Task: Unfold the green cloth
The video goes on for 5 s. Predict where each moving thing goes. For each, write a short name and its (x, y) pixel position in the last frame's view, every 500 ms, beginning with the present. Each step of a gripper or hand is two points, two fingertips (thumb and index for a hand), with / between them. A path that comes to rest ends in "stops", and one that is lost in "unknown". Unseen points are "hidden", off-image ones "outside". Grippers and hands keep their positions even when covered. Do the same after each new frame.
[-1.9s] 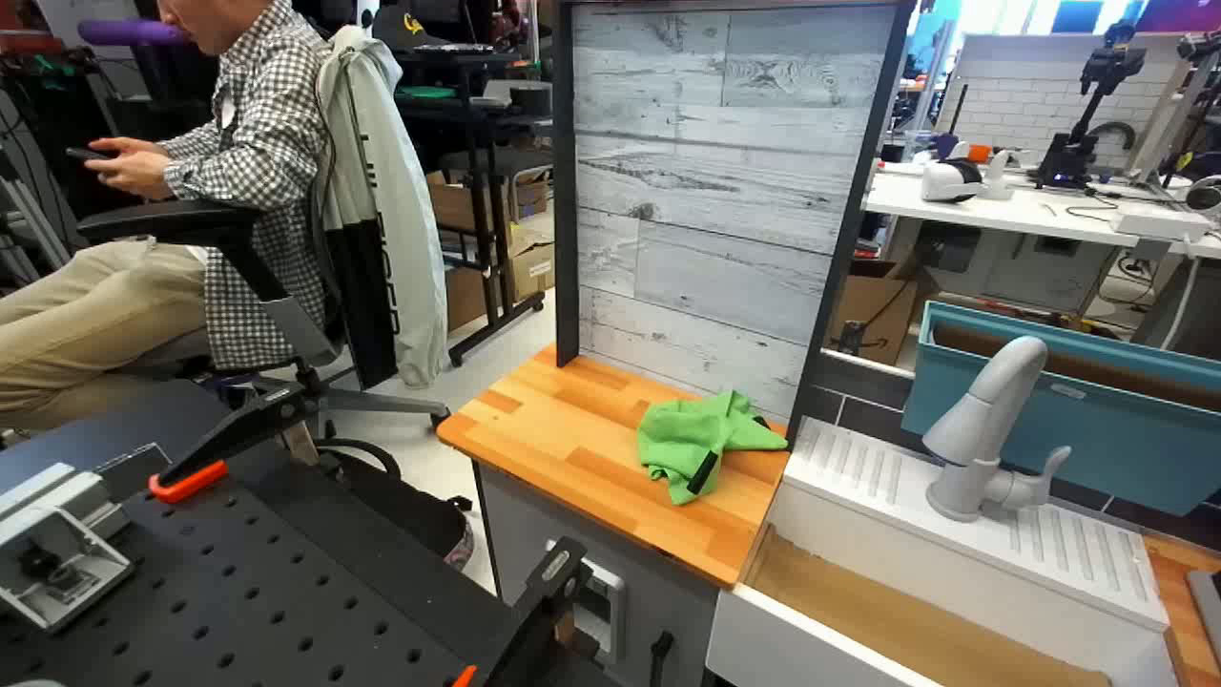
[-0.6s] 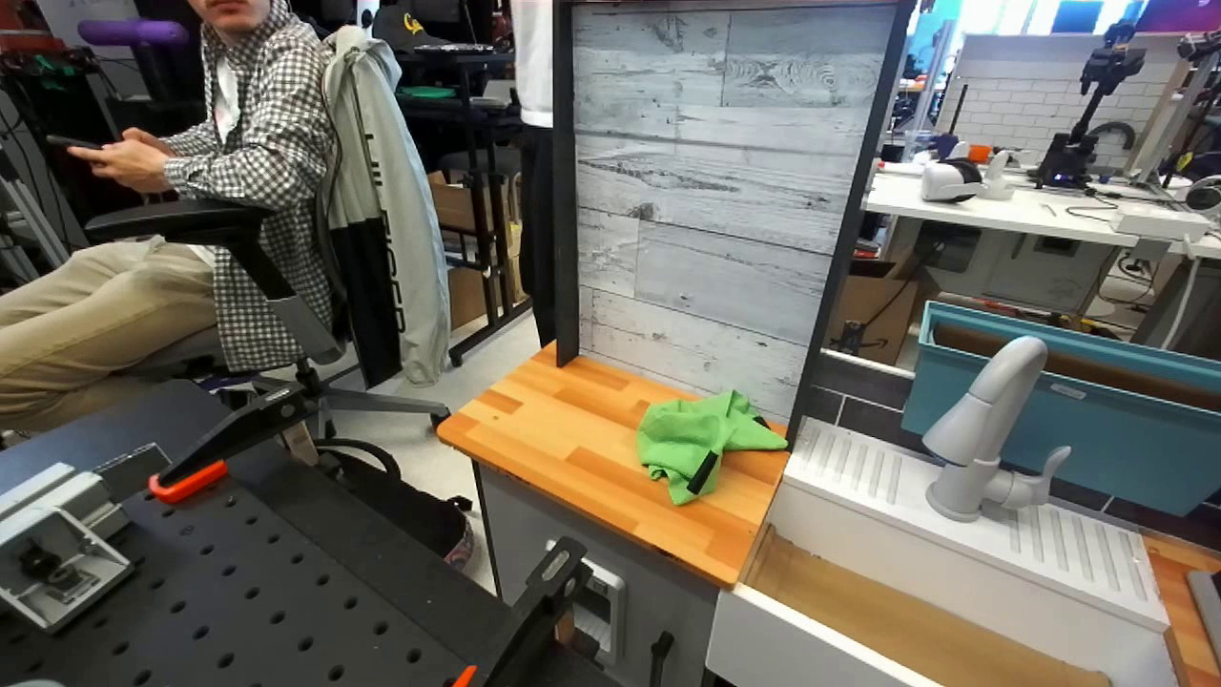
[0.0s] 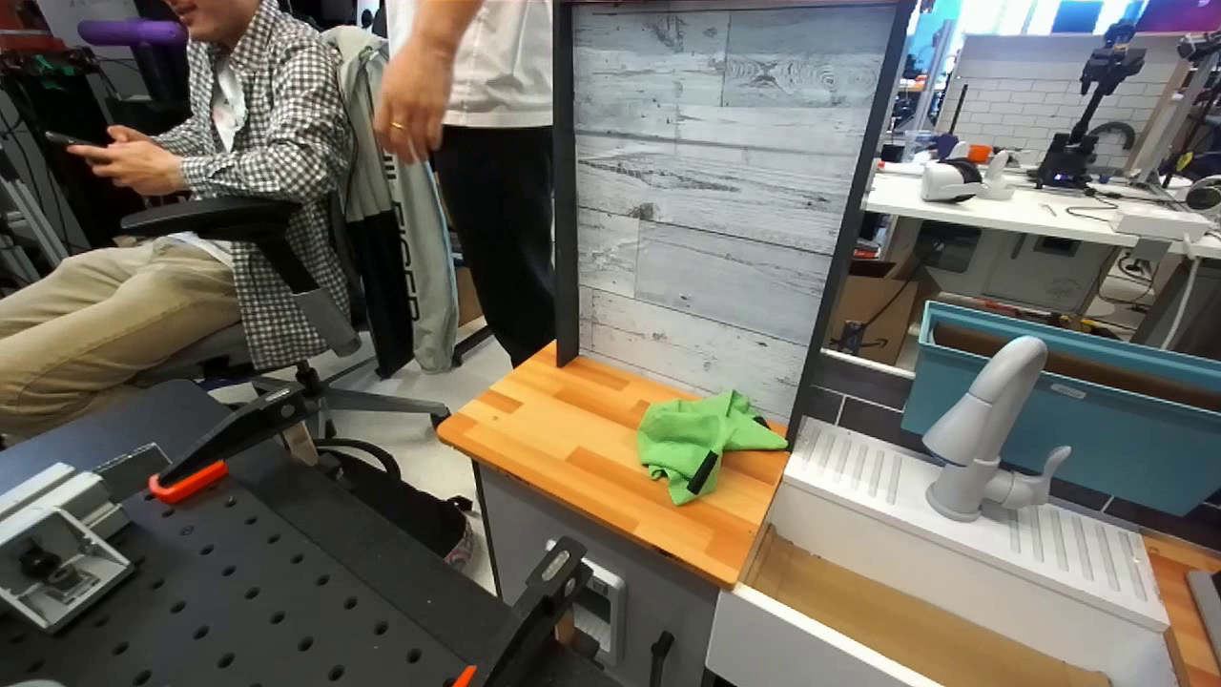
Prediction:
seated person's left hand (as seen in image): (107, 132)/(84, 149) (71, 129)/(70, 164) (40, 124)/(59, 162) (64, 125)/(68, 158) (79, 127)/(71, 156) (83, 128)/(70, 157) (92, 129)/(80, 158) (98, 132)/(88, 155) (110, 130)/(94, 153) stops
seated person's right hand (as seen in image): (99, 141)/(69, 149) (165, 202)/(162, 232) (156, 168)/(153, 193) (156, 188)/(154, 216) (155, 196)/(156, 225) (149, 190)/(148, 218) (104, 137)/(81, 147) (108, 144)/(86, 158) stops
standing person's hand: (380, 134)/(393, 156) (424, 109)/(436, 159) (467, 120)/(515, 168) (506, 109)/(538, 136) (514, 109)/(538, 123) (522, 107)/(538, 121) (514, 113)/(536, 127) (510, 118)/(533, 135) (528, 114)/(544, 132) (526, 113)/(540, 126) (525, 113)/(536, 122)
gripper: outside outside outside outside outside outside outside (702, 135)/(559, 92) (737, 282)/(628, 226) (741, 383)/(657, 327) (765, 459)/(690, 408)

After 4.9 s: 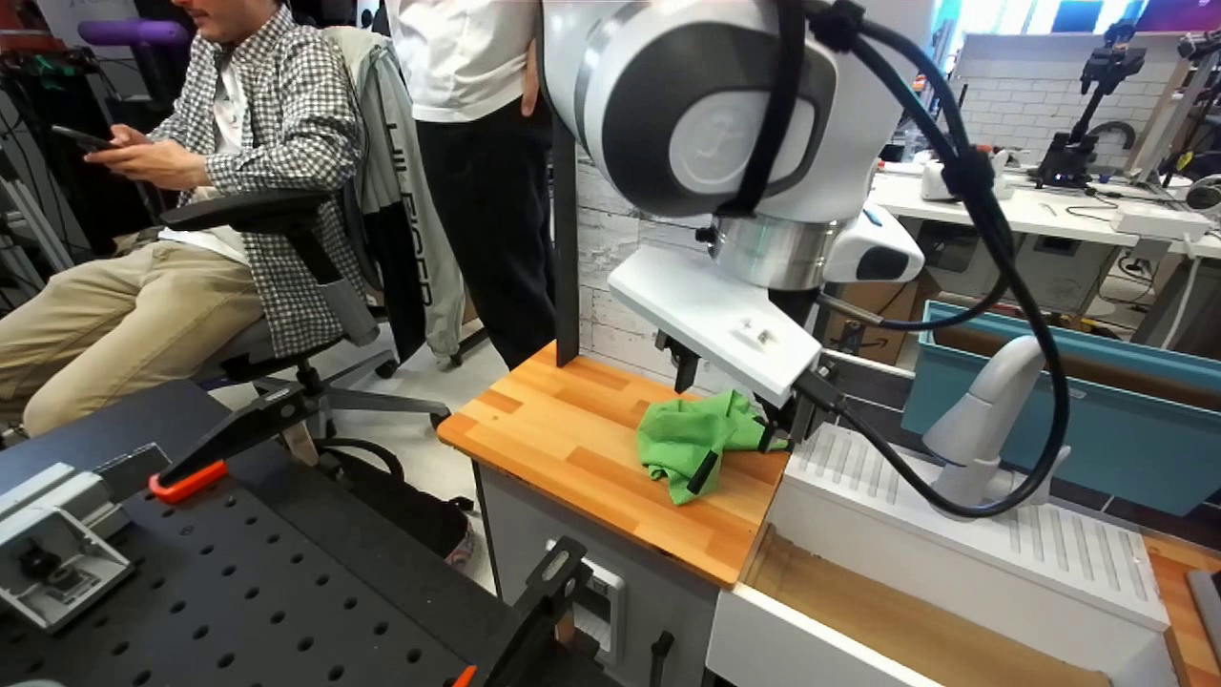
green cloth: (702, 441) (702, 441) (702, 441) (703, 442) (703, 442) (701, 434) (694, 420) (678, 417) (666, 423) (660, 430) (658, 431)
gripper: (761, 441)/(684, 388) (767, 489)/(696, 441) (767, 496)/(702, 454) (748, 482)/(723, 466) (738, 470)/(736, 468) (724, 438)/(722, 437) (667, 377)/(665, 376) (612, 356)/(609, 356) (584, 383)/(582, 383) (569, 418)/(567, 417) (564, 440)/(546, 438)

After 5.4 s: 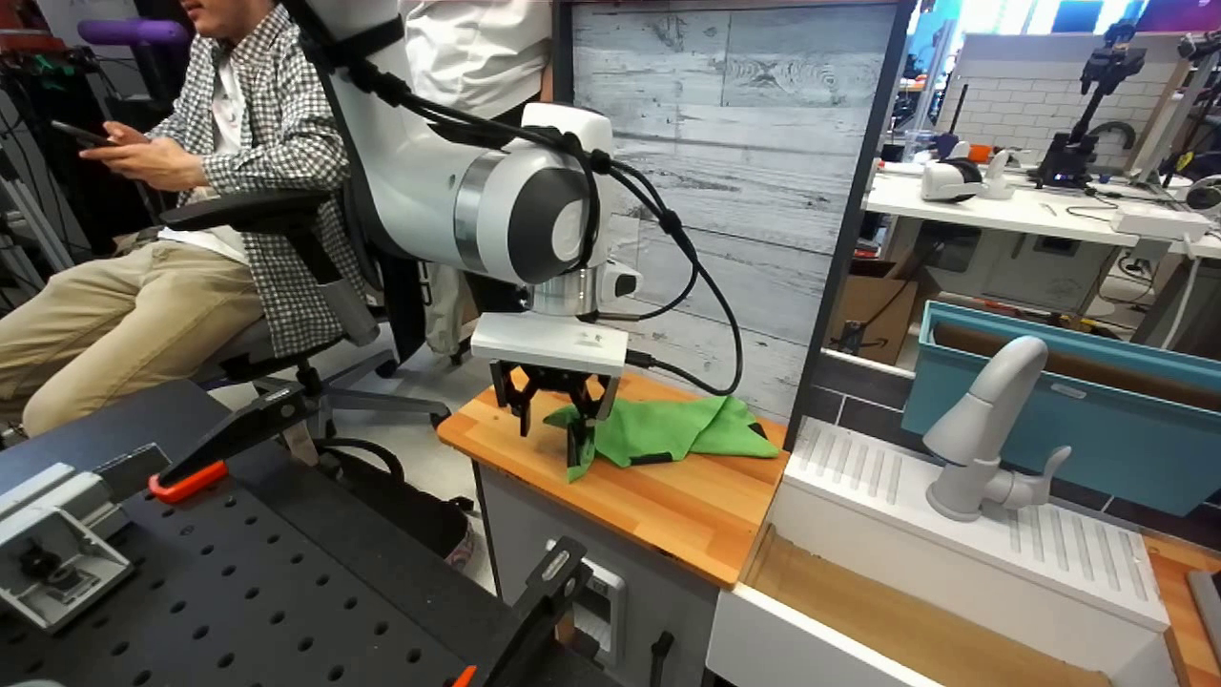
seated person's left hand (as seen in image): (103, 126)/(88, 153) (75, 120)/(74, 151) (53, 115)/(69, 156) (38, 119)/(50, 158) (42, 115)/(52, 155) (52, 115)/(55, 153) (50, 114)/(53, 153) (46, 113)/(50, 154) (46, 114)/(48, 155) (50, 118)/(48, 156) (54, 120)/(48, 156)
seated person's right hand (as seen in image): (105, 145)/(80, 155) (103, 172)/(86, 203) (185, 198)/(183, 244) (194, 202)/(202, 249) (177, 215)/(170, 261) (135, 228)/(132, 262) (134, 229)/(132, 261) (143, 227)/(141, 260) (147, 203)/(130, 233) (141, 149)/(88, 168) (141, 101)/(66, 113)
gripper: (579, 438)/(529, 432) (594, 429)/(523, 420) (604, 424)/(529, 413) (663, 400)/(589, 368) (729, 423)/(657, 378) (727, 482)/(658, 433) (708, 490)/(645, 443) (700, 490)/(648, 450) (690, 473)/(671, 459) (686, 463)/(684, 462) (682, 424)/(680, 422)

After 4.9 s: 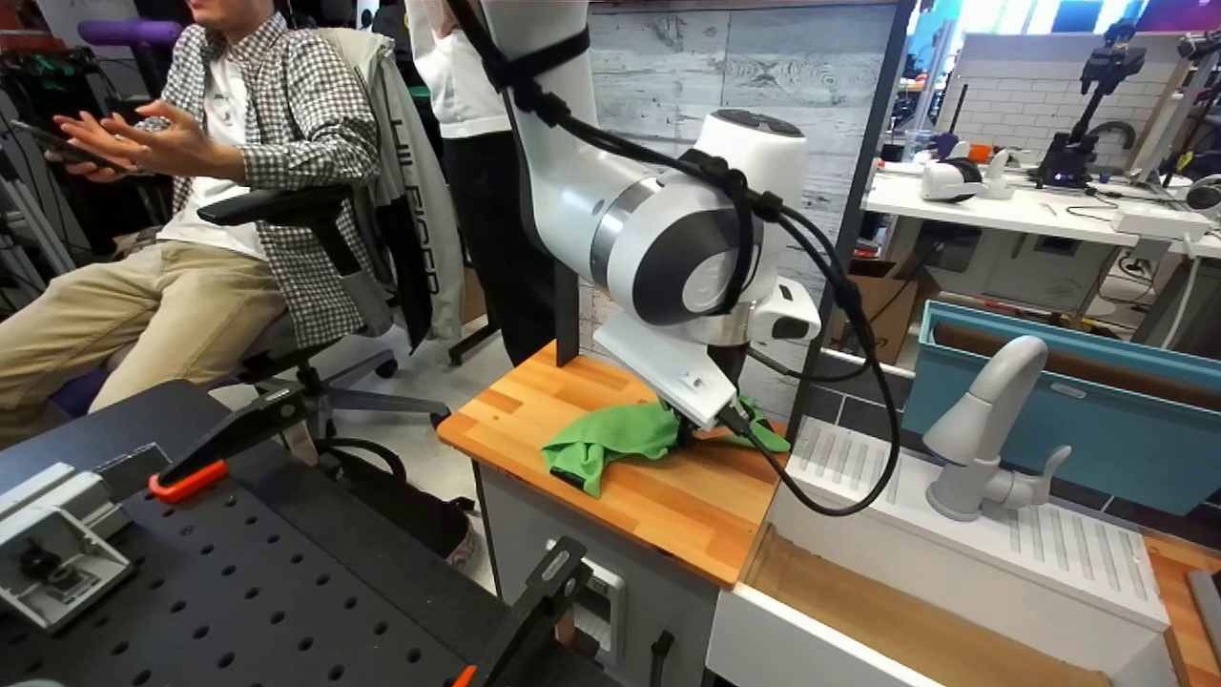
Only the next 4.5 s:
green cloth: (654, 437) (649, 418) (632, 401) (624, 403) (626, 409) (626, 413) stops
seated person's left hand (as seen in image): (53, 120)/(48, 156) (55, 120)/(47, 154) (52, 116)/(44, 151) (42, 115)/(35, 150) (28, 119)/(24, 154) (17, 125)/(16, 155) (17, 124)/(14, 153) (18, 124)/(17, 153) (20, 126)/(26, 157) (22, 124)/(31, 158)
seated person's right hand (as seen in image): (137, 109)/(57, 120) (152, 83)/(84, 98) (175, 76)/(84, 103) (229, 70)/(146, 92) (257, 71)/(179, 94) (264, 80)/(202, 112) (267, 83)/(223, 127) (259, 65)/(210, 98) (262, 67)/(214, 98) (250, 41)/(210, 65)
gripper: (687, 443)/(685, 442) (656, 369)/(654, 367) (618, 336)/(616, 334) (607, 347)/(606, 345) (607, 361)/(605, 359) (610, 364)/(608, 363) (612, 384)/(606, 380) (631, 392)/(599, 367) (641, 393)/(595, 357) (646, 389)/(597, 353)

